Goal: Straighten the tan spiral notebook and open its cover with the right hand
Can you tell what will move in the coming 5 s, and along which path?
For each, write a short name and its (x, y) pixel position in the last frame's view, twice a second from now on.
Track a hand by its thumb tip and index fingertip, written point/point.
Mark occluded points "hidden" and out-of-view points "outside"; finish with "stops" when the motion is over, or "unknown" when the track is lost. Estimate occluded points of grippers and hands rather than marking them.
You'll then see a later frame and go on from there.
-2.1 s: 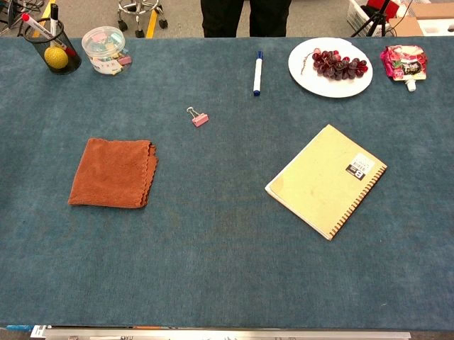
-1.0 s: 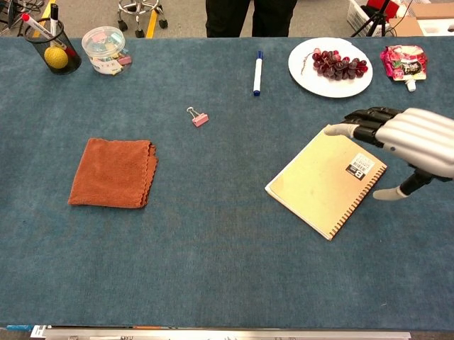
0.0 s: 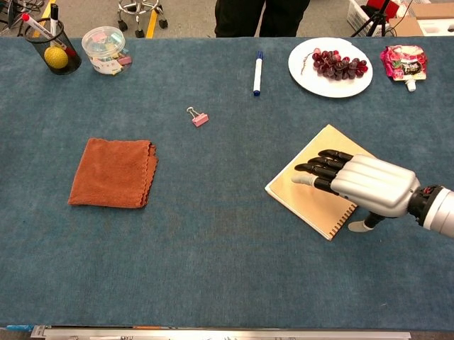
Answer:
tan spiral notebook: (327, 181) (321, 172) (314, 159) (310, 147) (310, 147) (310, 147) (314, 153) (308, 181) stops
right robot hand: (349, 227)/(292, 179) (330, 217)/(277, 168) (314, 196)/(267, 141) (304, 172)/(265, 110) (323, 122)/(301, 76) (323, 123)/(300, 81) (337, 136)/(315, 97) (361, 174)/(332, 130) (323, 176)/(279, 124) (279, 218)/(221, 181) (281, 214)/(225, 178)

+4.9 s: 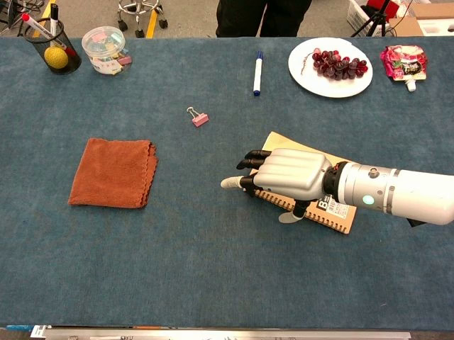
tan spiral notebook: (308, 181) (321, 172) (336, 167) (336, 167) (336, 167) (316, 169) (304, 173) (302, 174) (301, 174) (292, 169) (275, 162)
right robot hand: (279, 219)/(221, 184) (289, 193)/(238, 153) (338, 149)/(299, 98) (387, 158)/(339, 109) (389, 169)/(336, 129) (363, 189)/(307, 151) (352, 193)/(292, 151) (355, 190)/(311, 164) (342, 192)/(301, 168) (330, 186)/(297, 166) (312, 174)/(297, 164)

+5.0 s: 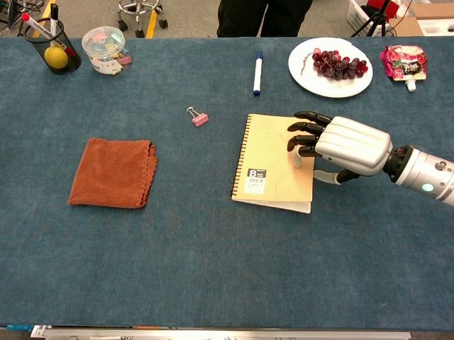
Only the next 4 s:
tan spiral notebook: (275, 162) (266, 158) (288, 158) (327, 158) (332, 161) (319, 158) (313, 164) stops
right robot hand: (312, 174)/(297, 164) (297, 160)/(289, 157) (320, 155)/(313, 152) (349, 139)/(342, 139) (307, 130)/(298, 132) (267, 143)/(250, 137) (268, 143)/(224, 109) (334, 110)/(310, 82) (448, 89)/(443, 76)

